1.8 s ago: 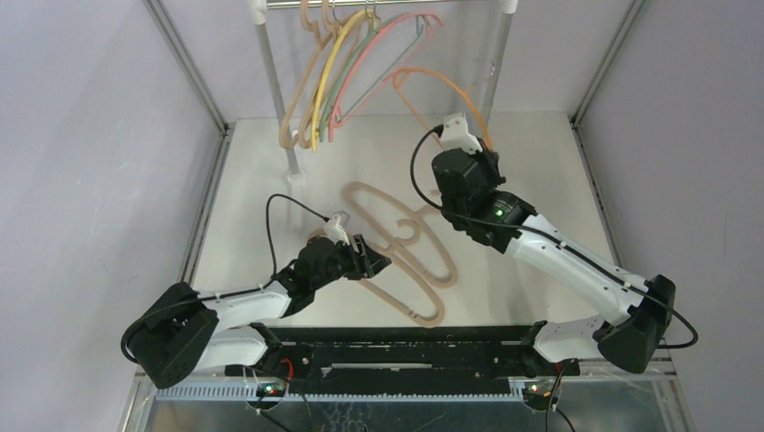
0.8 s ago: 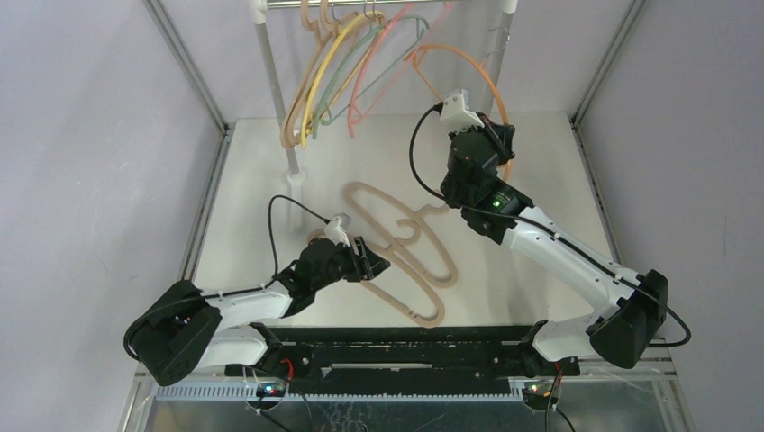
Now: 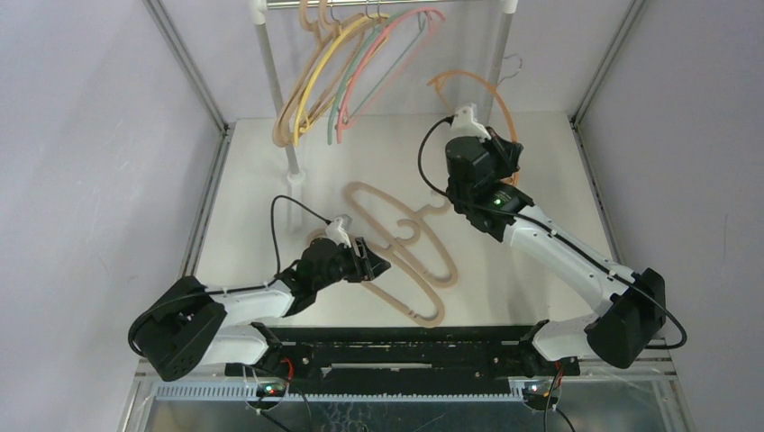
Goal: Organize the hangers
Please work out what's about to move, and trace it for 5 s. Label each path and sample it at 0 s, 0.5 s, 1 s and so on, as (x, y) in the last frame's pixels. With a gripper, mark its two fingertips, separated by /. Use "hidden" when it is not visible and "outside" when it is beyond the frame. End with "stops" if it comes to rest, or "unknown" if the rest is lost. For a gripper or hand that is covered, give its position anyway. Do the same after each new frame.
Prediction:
orange hanger: (482, 115) (501, 79) (491, 53) (475, 55) (482, 59) (490, 61) stops
pink hanger: (382, 64) (380, 67) (381, 66) (386, 68) (390, 71) (394, 72) (396, 72) stops
green hanger: (365, 67) (364, 69) (364, 68) (368, 70) (374, 73) (379, 74) (382, 73) (384, 72) (387, 72) stops
yellow hanger: (333, 69) (333, 69) (332, 68) (333, 69) (336, 70) (339, 72) (346, 73) (352, 73) (362, 73) (370, 71) (374, 70)
beige hanger: (309, 69) (308, 69) (306, 68) (305, 69) (306, 70) (310, 72) (319, 72) (327, 70) (327, 70) (331, 68) (336, 67)
beige hanger: (319, 70) (318, 70) (316, 70) (320, 70) (326, 71) (334, 72) (340, 72) (342, 72) (349, 71) (354, 69) (358, 68)
robot's left gripper: (376, 264)/(389, 263) (376, 265)/(389, 264) (375, 265)/(388, 264) (372, 261)/(385, 260) (371, 260)/(384, 259) (356, 257)/(378, 258) (326, 234)/(355, 234) (279, 193)/(286, 191) (287, 120)/(287, 120) (317, 55)/(317, 55) (319, 34)/(319, 34)
robot's right gripper: (520, 145)/(520, 145) (537, 112)/(537, 112) (526, 85)/(526, 85) (498, 74)/(498, 74) (490, 103)/(504, 94) (472, 128)/(515, 116) (449, 188)/(493, 172) (443, 221)/(482, 205) (461, 221)/(502, 209) (458, 221)/(498, 209) (456, 220)/(495, 208)

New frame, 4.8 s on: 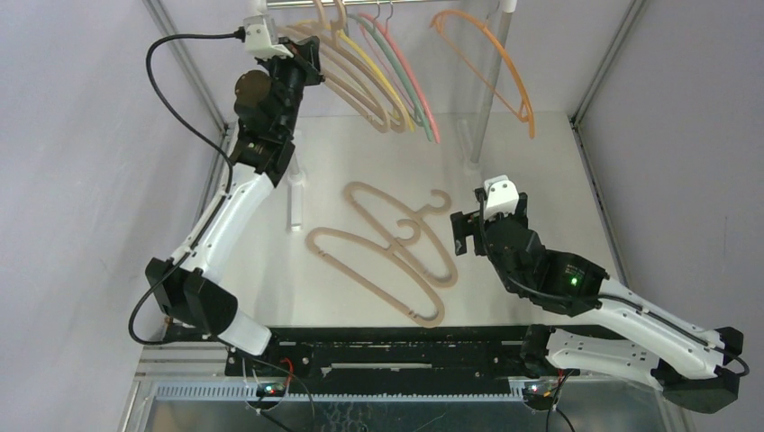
pink hanger: (402, 69) (401, 69) (407, 68) (409, 67) (411, 67) (415, 66) (414, 68) (416, 71) (441, 80) (485, 76) (494, 75)
green hanger: (393, 70) (393, 69) (399, 68) (400, 67) (401, 67) (402, 67) (400, 69) (409, 72) (432, 80) (478, 76) (486, 75)
yellow hanger: (374, 70) (374, 70) (371, 70) (368, 70) (364, 71) (366, 72) (387, 71) (404, 74) (418, 81) (468, 72) (477, 74)
beige hanger: (334, 67) (338, 67) (340, 67) (334, 68) (333, 69) (337, 69) (371, 67) (393, 71) (410, 78) (455, 62) (456, 67)
beige hanger: (356, 68) (360, 67) (357, 68) (352, 68) (353, 69) (355, 69) (378, 68) (398, 71) (416, 79) (464, 68) (469, 70)
robot's left gripper: (316, 37)/(316, 37) (321, 33)/(321, 33) (325, 37)/(325, 37) (317, 47)/(317, 47) (291, 19)/(291, 19) (312, 26)/(312, 26) (344, 18)/(344, 18) (385, 12)/(385, 12) (431, 34)/(431, 34) (460, 52)/(460, 52) (460, 77)/(462, 79)
robot's right gripper: (457, 221)/(497, 209) (454, 220)/(491, 208) (449, 221)/(485, 209) (446, 224)/(481, 212) (445, 223)/(480, 211) (453, 218)/(488, 208) (453, 219)/(488, 209) (453, 219)/(489, 209) (459, 216)/(494, 208) (458, 216)/(494, 208) (464, 217)/(500, 210)

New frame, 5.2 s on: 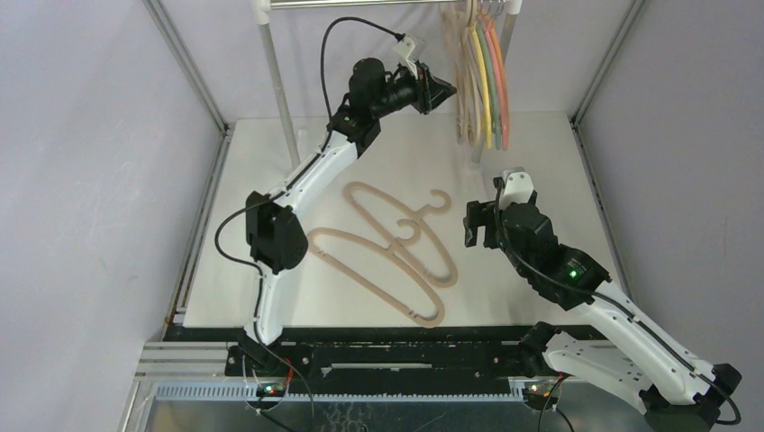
beige hanger: (406, 229) (406, 229) (406, 229) (406, 229) (401, 216) (393, 192) (383, 150) (371, 96) (371, 75) (398, 73) (426, 72)
robot's left gripper: (452, 86)/(455, 88) (385, 124)/(406, 133) (343, 198)/(365, 202) (342, 217)/(363, 221) (341, 221)/(361, 224) stops
robot's right gripper: (466, 219)/(502, 212) (455, 230)/(492, 219) (427, 257)/(456, 243) (425, 256)/(448, 247) (430, 247)/(430, 247) (431, 236)/(431, 236) (415, 171)/(415, 171) (409, 129)/(409, 129) (414, 111)/(414, 111) (439, 73)/(439, 73) (428, 85)/(446, 75)

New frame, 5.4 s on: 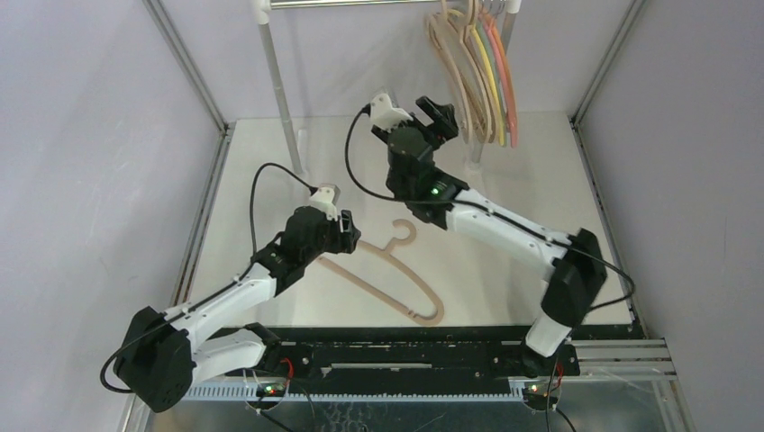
beige hanger: (451, 72) (440, 70) stops
beige hanger: (382, 270) (382, 270) (382, 270) (383, 261) (384, 237) (386, 213) (362, 171) (360, 120) (369, 78) (378, 53) (385, 46)
robot's right gripper: (417, 122)/(449, 106) (411, 210)/(443, 189) (427, 293)/(450, 275) (423, 294)/(428, 291) (429, 278)/(429, 278) (432, 245)/(432, 245) (408, 200)/(408, 200) (403, 131)/(403, 131) (415, 121)/(415, 121) (421, 105)/(421, 105) (417, 97)/(417, 97)

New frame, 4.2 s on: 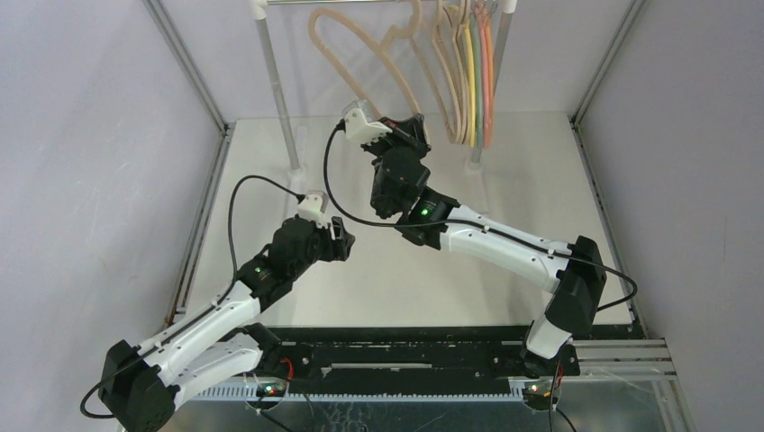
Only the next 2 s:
beige hanger: (374, 67) (382, 41) (387, 50) (400, 65) (409, 69)
robot's right gripper: (419, 115)/(419, 115) (424, 87)/(424, 87) (410, 111)/(419, 105) (400, 162)/(438, 141) (442, 226)/(476, 214)

